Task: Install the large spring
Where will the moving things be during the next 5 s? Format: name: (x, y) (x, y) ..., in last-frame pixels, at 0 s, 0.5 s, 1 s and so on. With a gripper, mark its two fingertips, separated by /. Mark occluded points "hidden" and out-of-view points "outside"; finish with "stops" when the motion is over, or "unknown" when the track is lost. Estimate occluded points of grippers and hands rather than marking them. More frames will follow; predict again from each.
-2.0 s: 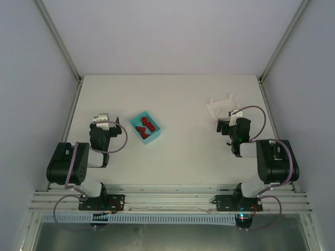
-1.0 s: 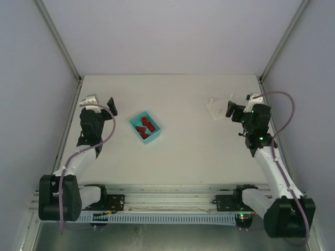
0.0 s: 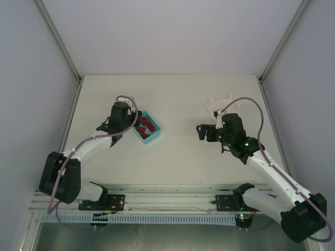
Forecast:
red spring: (144, 121) (144, 121) hidden hidden hidden (142, 110) (148, 111) (154, 109) (155, 107) stops
robot's left gripper: (131, 113)/(141, 113) (137, 118)/(145, 119) (139, 119)/(148, 121) (141, 118)/(149, 120) (142, 118)/(148, 119) (141, 111)/(147, 112) (145, 110)/(150, 111) (150, 107)/(155, 109) stops
robot's right gripper: (198, 127)/(216, 127) (197, 128)/(216, 127) (198, 127)/(216, 127) (198, 127)/(216, 127) (198, 127)/(216, 127) (197, 127)/(215, 127) (181, 116)/(193, 126) (164, 106)/(167, 116) (157, 99)/(158, 108) (155, 100)/(155, 106) (158, 101)/(157, 105)

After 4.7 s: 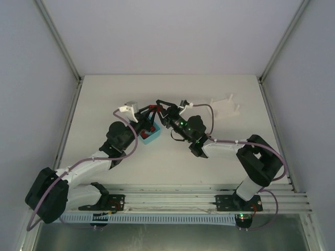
red spring: (156, 108) (158, 107) (167, 108) (187, 106) hidden hidden hidden hidden hidden hidden hidden
robot's left gripper: (151, 106)/(156, 107) (151, 106)/(155, 107) (143, 109)/(158, 111) (139, 117)/(156, 121) (148, 127)/(165, 134) (145, 126)/(162, 134) (146, 128)/(162, 135) stops
robot's right gripper: (157, 101)/(157, 107) (159, 101)/(158, 104) (166, 101)/(165, 105) (191, 100)/(194, 103) (213, 93)/(219, 96) (227, 86)/(233, 87) (239, 82)/(246, 84) (236, 83)/(242, 85) (234, 86)/(240, 88) (232, 87)/(238, 88) (231, 88)/(237, 89)

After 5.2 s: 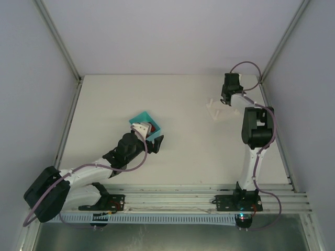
red spring: (151, 127) (151, 127) (151, 127) (151, 127) (151, 127) hidden hidden hidden hidden hidden (148, 118)
robot's left gripper: (147, 129)/(163, 136) (145, 128)/(162, 135) (134, 117)/(152, 115) (140, 119)/(147, 116) (145, 122)/(150, 119) (146, 125)/(151, 122) (146, 128)/(152, 125) (144, 126)/(151, 123) (143, 126)/(148, 123) (140, 124)/(145, 121) (139, 115)/(144, 114)
robot's right gripper: (231, 89)/(237, 90) (231, 83)/(245, 86) (199, 104)/(218, 105) (202, 115)/(221, 116) stops

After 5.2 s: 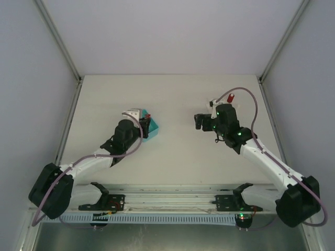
red spring: (148, 118) (156, 129) (158, 132) (156, 133) (167, 126) hidden hidden hidden hidden (238, 107) (237, 108)
robot's left gripper: (144, 119)/(150, 119) (153, 129)/(158, 133) (155, 131)/(159, 135) (154, 131)/(159, 136) (147, 126)/(162, 139) (143, 126)/(160, 137) stops
robot's right gripper: (194, 116)/(213, 116) (168, 124)/(178, 121) (155, 132)/(164, 130) (154, 133)/(158, 132) (158, 129)/(163, 128) (194, 109)/(200, 109) (229, 104)/(235, 106) (239, 100)/(245, 103) (240, 101)/(245, 103) (237, 103)/(243, 106) (236, 104)/(243, 106)

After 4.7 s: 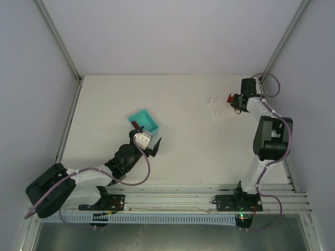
robot's left gripper: (144, 127)/(161, 138) (143, 126)/(160, 137) (133, 115)/(153, 117) (133, 112)/(147, 111) (136, 118)/(148, 117) (142, 108)/(151, 107) (141, 120)/(148, 118) (137, 124)/(144, 122) (136, 126)/(143, 123) stops
robot's right gripper: (237, 104)/(243, 106) (236, 103)/(245, 106) (223, 103)/(239, 111) (204, 127)/(222, 129) (202, 127)/(220, 127) (210, 124)/(229, 127) (211, 117)/(232, 119) (212, 117)/(234, 117) (214, 121)/(236, 121) (216, 122)/(238, 122) (216, 122)/(238, 123)

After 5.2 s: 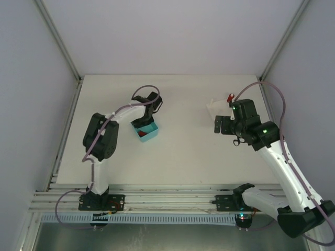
red spring: hidden hidden (162, 115) (170, 115) (170, 115) (175, 112) (199, 96) hidden hidden (212, 97) (211, 99)
robot's left gripper: (137, 125)/(143, 123) (140, 118)/(146, 116) (159, 117)/(165, 120) (168, 118)/(172, 121) (170, 115)/(174, 119) (162, 111)/(175, 120) (152, 111)/(169, 118) (146, 113)/(164, 117) (144, 111)/(162, 115) stops
robot's right gripper: (215, 122)/(237, 123) (202, 113)/(222, 116) (176, 108)/(187, 112) (164, 110)/(174, 115) (167, 113)/(172, 115) (170, 109)/(175, 111) (197, 91)/(204, 92) (210, 91)/(216, 91) (213, 90)/(219, 91) (211, 92)/(217, 93) (210, 96)/(216, 97)

